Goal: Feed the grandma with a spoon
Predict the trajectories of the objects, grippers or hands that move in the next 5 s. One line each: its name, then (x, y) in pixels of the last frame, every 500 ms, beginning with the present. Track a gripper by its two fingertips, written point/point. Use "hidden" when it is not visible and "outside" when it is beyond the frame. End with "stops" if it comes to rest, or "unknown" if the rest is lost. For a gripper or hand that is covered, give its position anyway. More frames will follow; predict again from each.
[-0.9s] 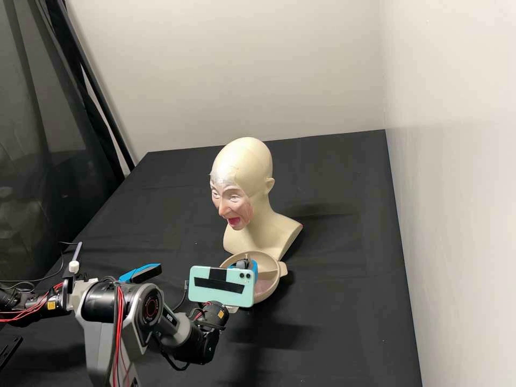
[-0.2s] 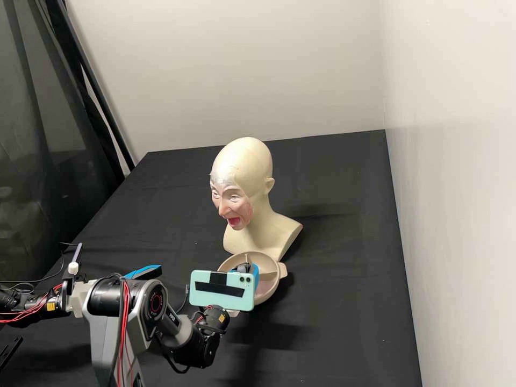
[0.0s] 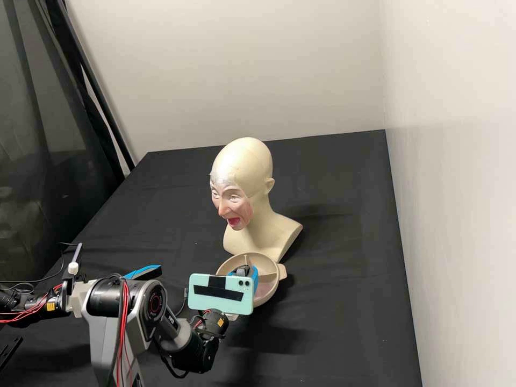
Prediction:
spoon with black taped handle: (244, 271) (244, 271) (243, 271) (243, 271) (246, 267) (238, 257) (230, 241) (222, 226) (220, 224) stops
right gripper: (239, 268)/(252, 268) (240, 268)/(253, 268) (240, 267)/(253, 266) (240, 268)/(253, 267) (242, 264)/(257, 263) (233, 254)/(247, 251) (225, 238)/(239, 236) (218, 221)/(232, 220) (215, 220)/(229, 218) stops

